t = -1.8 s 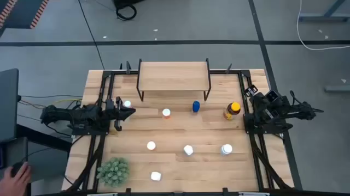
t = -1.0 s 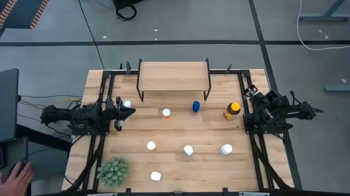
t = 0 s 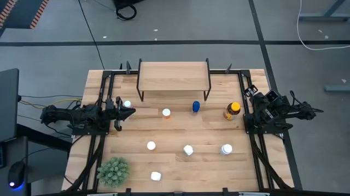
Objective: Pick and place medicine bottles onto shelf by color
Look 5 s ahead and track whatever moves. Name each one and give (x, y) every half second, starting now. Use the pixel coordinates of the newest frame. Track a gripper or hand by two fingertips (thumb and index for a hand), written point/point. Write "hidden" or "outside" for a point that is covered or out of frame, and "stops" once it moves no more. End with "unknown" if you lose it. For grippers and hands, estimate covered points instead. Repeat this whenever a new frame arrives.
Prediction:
robot's left gripper: (136, 110)/(136, 111) (136, 110)/(136, 111) (130, 103)/(129, 104) (125, 87)/(125, 88) (129, 77)/(129, 78) (124, 71)/(123, 71) (124, 68)/(123, 70) (130, 77)/(130, 81) (137, 86)/(138, 90) (144, 90)/(147, 94) (148, 93)/(150, 95)
robot's right gripper: (253, 96)/(253, 96) (253, 96)/(253, 96) (253, 96)/(253, 96) (254, 93)/(254, 93) (238, 75)/(238, 75) (247, 70)/(247, 70) (230, 70)/(229, 69) (205, 74)/(207, 74) (198, 100)/(203, 98) (216, 114)/(221, 111) (227, 111)/(234, 108)

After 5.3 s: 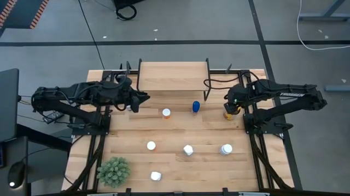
robot's left gripper: (148, 94)/(150, 97) (146, 95)/(150, 99) (144, 96)/(149, 102) (143, 97)/(147, 103) (128, 97)/(135, 102) (125, 107)/(130, 114) (125, 105)/(126, 114) (125, 100)/(125, 109) (128, 99)/(127, 109) stops

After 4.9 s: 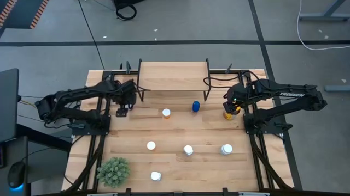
human hand: outside outside outside outside outside outside outside (121, 193)/(118, 181) (121, 191)/(119, 179) (121, 188)/(120, 176) (122, 187)/(121, 174)
robot's left gripper: (128, 100)/(127, 110) (130, 100)/(130, 109) (128, 101)/(127, 110) (128, 102)/(128, 109) (125, 102)/(126, 108) (127, 84)/(129, 90) (138, 70)/(140, 76) (145, 59)/(147, 65) stops
robot's right gripper: (229, 107)/(238, 104) (227, 107)/(237, 104) (227, 107)/(237, 104) (227, 108)/(237, 104) (227, 109)/(237, 106) (227, 109)/(236, 106) (226, 110)/(235, 106) (220, 107)/(229, 104) stops

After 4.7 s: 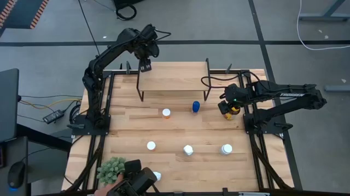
robot's left gripper: (146, 58)/(147, 64) (146, 58)/(148, 65) (146, 58)/(148, 65) (146, 57)/(148, 65) (144, 56)/(148, 65) (145, 54)/(150, 65) (155, 76)/(165, 84) (157, 103)/(168, 108) (160, 110)/(170, 111) (162, 110)/(173, 113) (161, 111)/(173, 114)

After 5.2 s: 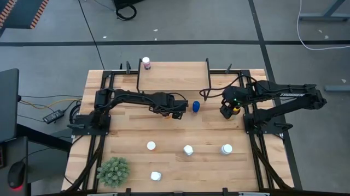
orange bottle with white cap: (166, 114) (166, 114) (166, 114) (166, 114) hidden hidden hidden (154, 78) (145, 79) stops
robot's left gripper: (161, 111)/(173, 114) (161, 112)/(172, 115) (162, 111)/(172, 114) (162, 111)/(171, 114) (163, 113)/(170, 116) (161, 109)/(166, 114) (162, 95)/(165, 104) (152, 74)/(154, 82) (141, 74)/(143, 82) (144, 73)/(145, 81) (145, 72)/(146, 79)

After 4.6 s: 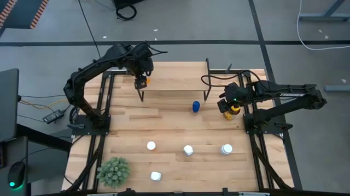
robot's left gripper: (144, 73)/(146, 80) (145, 73)/(146, 80) (145, 72)/(146, 80) (146, 74)/(147, 81) (145, 74)/(146, 82) (146, 74)/(147, 82) (145, 75)/(147, 83) (142, 71)/(144, 80) (144, 75)/(145, 85) (143, 68)/(146, 78) (135, 58)/(142, 62)

